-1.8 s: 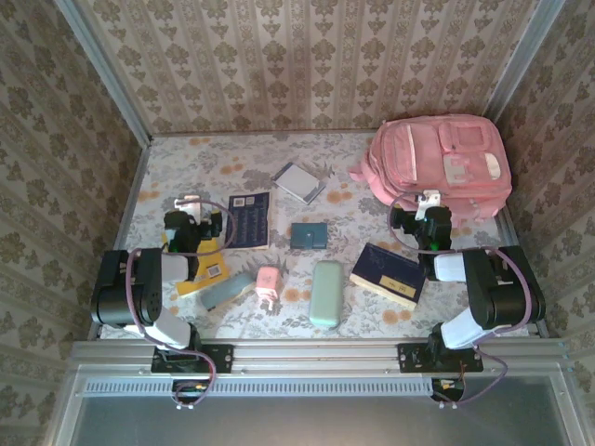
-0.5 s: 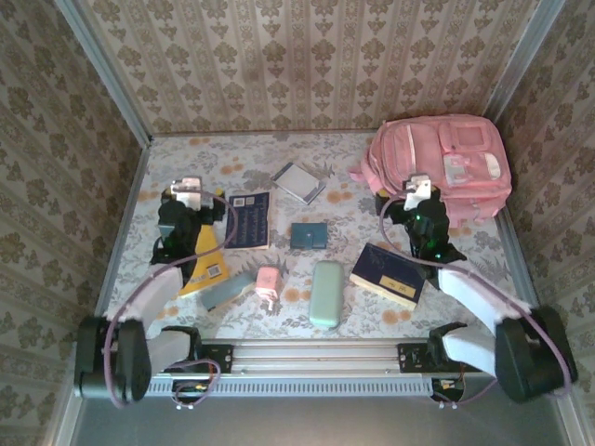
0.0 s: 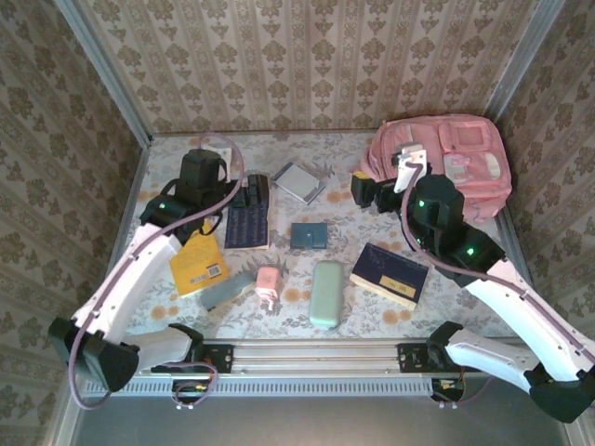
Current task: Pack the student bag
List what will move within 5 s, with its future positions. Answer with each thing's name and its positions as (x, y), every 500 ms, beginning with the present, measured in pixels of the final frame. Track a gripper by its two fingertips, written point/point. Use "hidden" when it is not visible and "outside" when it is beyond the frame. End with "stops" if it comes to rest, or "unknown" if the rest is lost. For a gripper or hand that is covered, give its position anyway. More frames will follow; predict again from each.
pink backpack: (437, 165) (437, 165) (437, 165) (436, 166) (409, 164) (360, 171) (353, 191) (369, 202) (381, 207) stops
robot's left gripper: (227, 183)/(261, 182) (222, 224)/(253, 215) (220, 222)/(250, 214) (221, 224)/(250, 214) (224, 225)/(252, 214) (220, 221)/(247, 209) (219, 227)/(245, 212) (231, 229)/(257, 214) (235, 226)/(262, 212) (232, 221)/(259, 206) (230, 221)/(257, 206)
robot's right gripper: (360, 171)/(400, 162) (348, 163)/(380, 163) (362, 155)/(383, 157) (376, 155)/(379, 156) (357, 149)/(357, 149) (313, 146)/(313, 145) (332, 212)/(332, 211) (367, 230)/(370, 228) (347, 201)/(357, 196) (336, 198)/(348, 198) (345, 200)/(345, 200)

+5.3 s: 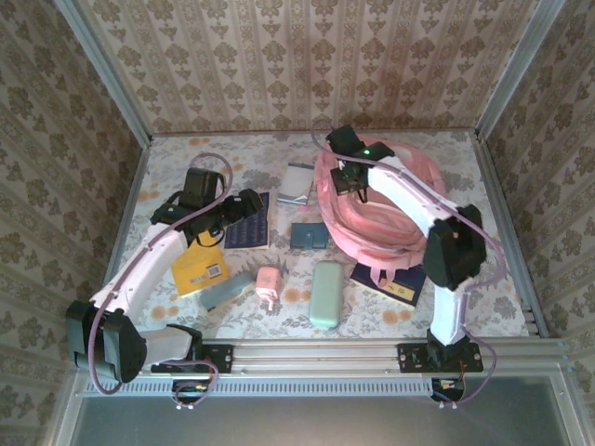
pink backpack: (381, 203) (333, 200) (333, 200) (333, 201) (332, 201) (332, 202) (331, 202) (331, 199) (334, 189) (336, 180) (336, 180)
robot's left gripper: (230, 220)/(257, 204) (239, 210)/(266, 198) (268, 197)/(296, 189) (314, 207)/(333, 202) (317, 214)/(338, 211) (319, 217)/(339, 213) (327, 219)/(341, 215) (333, 216)/(334, 216) (336, 189)/(336, 188) (336, 174)/(336, 174) (335, 172)/(335, 172)
robot's right gripper: (349, 182)/(350, 182) (338, 205)/(338, 205) (335, 207)/(347, 197) (384, 204)/(392, 204) (365, 224)/(378, 230) (366, 221)/(376, 229) (367, 225)/(372, 229) (373, 222)/(377, 226) (358, 222)/(369, 223) (345, 232)/(357, 227) (330, 237)/(342, 230)

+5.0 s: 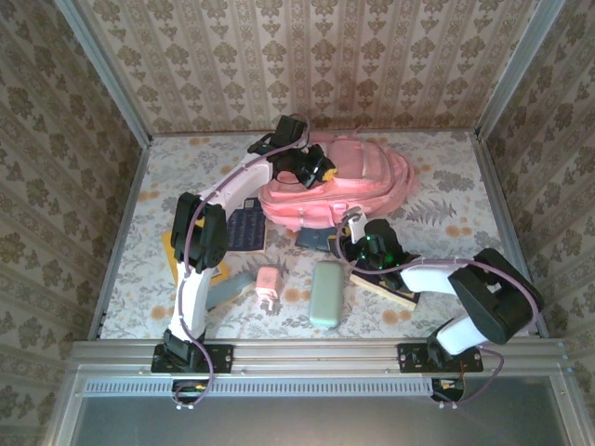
pink backpack: (336, 180) (336, 180) (336, 183) (331, 182) (328, 183) (325, 183) (323, 184) (323, 172) (325, 183) stops
robot's left gripper: (335, 172)/(335, 172) (334, 171)/(334, 171) (300, 184)/(313, 170) (275, 236)/(289, 220) (285, 221)/(285, 221) (283, 219)/(283, 219) (268, 213)/(269, 212) (272, 181)/(276, 177) (266, 205)/(279, 191) (287, 231)/(297, 219) (301, 226)/(301, 226)
robot's right gripper: (330, 237)/(342, 230) (336, 226)/(336, 226) (336, 231)/(337, 231) (317, 229)/(318, 229) (316, 235)/(316, 235) (325, 236)/(325, 235) (356, 237)/(357, 237) (359, 221)/(359, 221) (318, 234)/(319, 234) (310, 238)/(311, 238) (311, 240)/(311, 240)

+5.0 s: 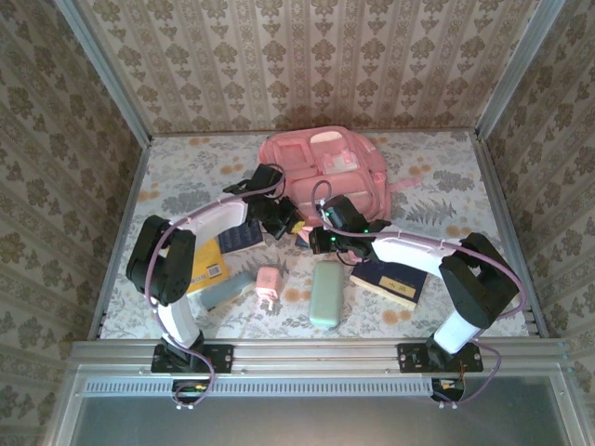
pink backpack: (324, 183) (323, 182) (316, 180) (309, 181) (304, 183) (298, 185) (298, 184) (297, 181) (297, 180) (300, 176) (303, 171)
robot's left gripper: (301, 226)/(301, 226) (294, 219)/(294, 219) (281, 209)/(282, 209) (263, 202)/(272, 192) (275, 224)/(288, 214) (286, 231)/(296, 217) (292, 227)/(292, 227) (289, 221)/(289, 221) (287, 217)/(287, 217) (274, 210)/(274, 210) (279, 202)/(279, 202)
robot's right gripper: (311, 240)/(312, 240) (323, 233)/(323, 233) (351, 223)/(351, 223) (337, 223)/(338, 223) (317, 228)/(317, 228) (303, 231)/(303, 231) (303, 233)/(304, 233) (308, 230)/(309, 230) (322, 225)/(322, 225) (344, 213)/(344, 213) (355, 191)/(363, 193)

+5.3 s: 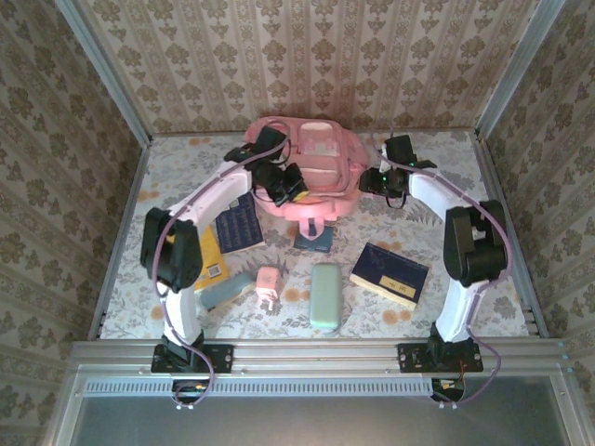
pink backpack: (305, 168) (319, 170) (320, 173) stops
pink crank pencil sharpener: (268, 283) (268, 283) (268, 283) (268, 283) (268, 283) (268, 283) (271, 282) (303, 262) (361, 235) (381, 239) (380, 241)
robot's left gripper: (304, 194)/(304, 194) (341, 199)/(347, 196) (338, 185)/(346, 185) (258, 233)/(276, 233) (199, 237)/(217, 227) (199, 240)/(215, 230) (200, 239)/(216, 228) (233, 208)/(249, 204) (308, 170)/(320, 173) (325, 173)/(334, 176) (329, 188)/(334, 189)
robot's right gripper: (363, 185)/(376, 188) (383, 187)/(398, 193) (379, 206)/(393, 214) (326, 259)/(356, 256) (266, 270)/(298, 272) (256, 275)/(285, 279) (260, 280)/(278, 283) (285, 253)/(305, 257) (368, 224)/(385, 231) (377, 233)/(393, 240) (378, 230)/(392, 239)

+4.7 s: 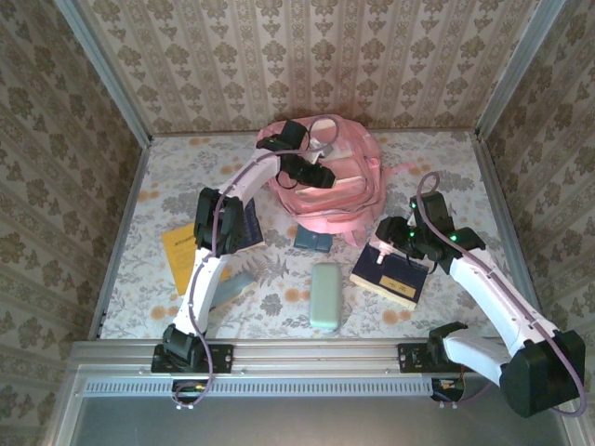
pink backpack: (322, 173) (323, 174) (324, 172) (315, 167) (312, 166) (311, 163) (307, 163) (303, 164) (298, 164) stops
pink crank pencil sharpener: (383, 240) (378, 242) (385, 237) (370, 212) (350, 182) hidden hidden hidden hidden hidden hidden
robot's left gripper: (326, 184)/(334, 185) (332, 190)/(332, 190) (333, 164)/(334, 164) (315, 119)/(315, 118) (318, 117)/(318, 117) (309, 109)/(309, 109) (302, 105)/(302, 105) (300, 107)/(301, 107) (298, 113)/(298, 113) (297, 118)/(297, 118) (291, 116)/(292, 116)
robot's right gripper: (380, 231)/(395, 240) (378, 234)/(391, 242) (384, 229)/(398, 238) (373, 204)/(383, 214) (347, 169)/(352, 182) (301, 152)/(306, 164) (293, 148)/(309, 168) (329, 164)/(349, 181) (318, 213)/(347, 214) (310, 273)/(345, 269) (307, 290)/(342, 288)

